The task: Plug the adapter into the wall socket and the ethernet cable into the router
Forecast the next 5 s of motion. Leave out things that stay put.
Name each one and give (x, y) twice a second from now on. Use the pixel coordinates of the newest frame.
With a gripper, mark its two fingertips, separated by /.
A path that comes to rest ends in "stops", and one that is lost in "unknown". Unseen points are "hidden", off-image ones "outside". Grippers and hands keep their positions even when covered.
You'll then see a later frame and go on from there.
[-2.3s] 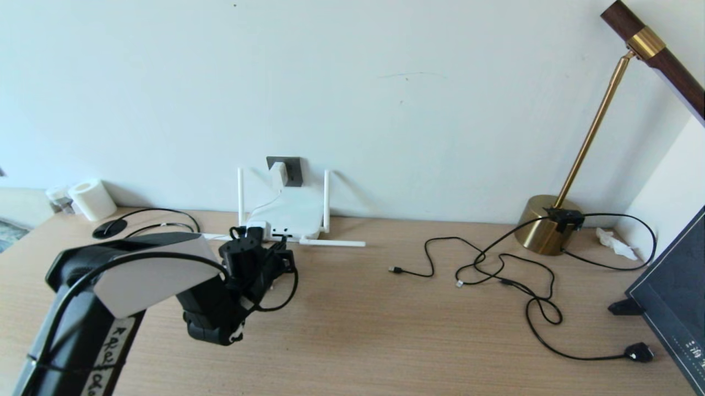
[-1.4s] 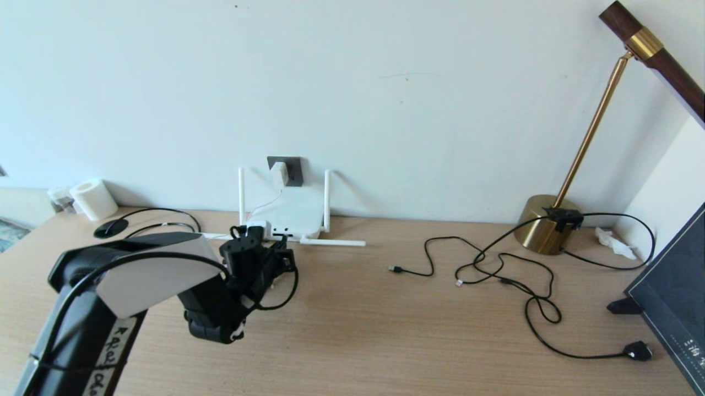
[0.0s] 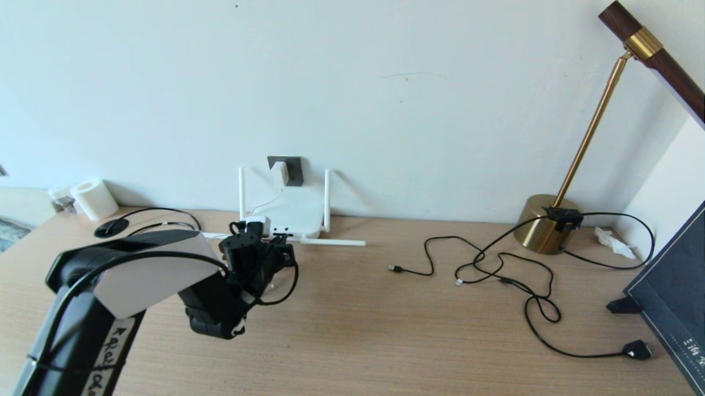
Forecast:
robot's left gripper: (286, 232)/(288, 232) (286, 232)/(288, 232) (286, 235)/(288, 236) (285, 239)/(287, 239) (285, 239)/(287, 239) (284, 239)/(285, 239) (278, 239)/(280, 239) (272, 240)/(273, 240) (268, 237)/(269, 237) (270, 234)/(272, 234) (277, 233)/(278, 233)

